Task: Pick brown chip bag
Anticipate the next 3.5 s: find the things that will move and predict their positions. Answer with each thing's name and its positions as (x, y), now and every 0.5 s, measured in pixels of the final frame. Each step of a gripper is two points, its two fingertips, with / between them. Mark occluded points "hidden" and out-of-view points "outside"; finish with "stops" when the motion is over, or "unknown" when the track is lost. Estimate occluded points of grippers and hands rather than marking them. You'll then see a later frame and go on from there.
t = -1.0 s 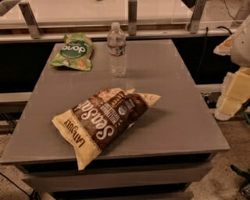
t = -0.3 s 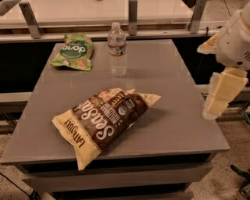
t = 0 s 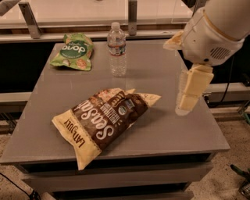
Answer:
brown chip bag: (103, 120) (103, 120) (103, 120) (103, 120) (103, 120) (104, 115) (107, 102) (111, 88)
robot gripper: (182, 112)/(164, 46) (146, 115)/(123, 51) (123, 125)/(96, 66) (115, 134)/(92, 85) (111, 133)/(94, 96) (110, 127)/(97, 97) (114, 111)/(103, 85) (118, 94)/(109, 73)

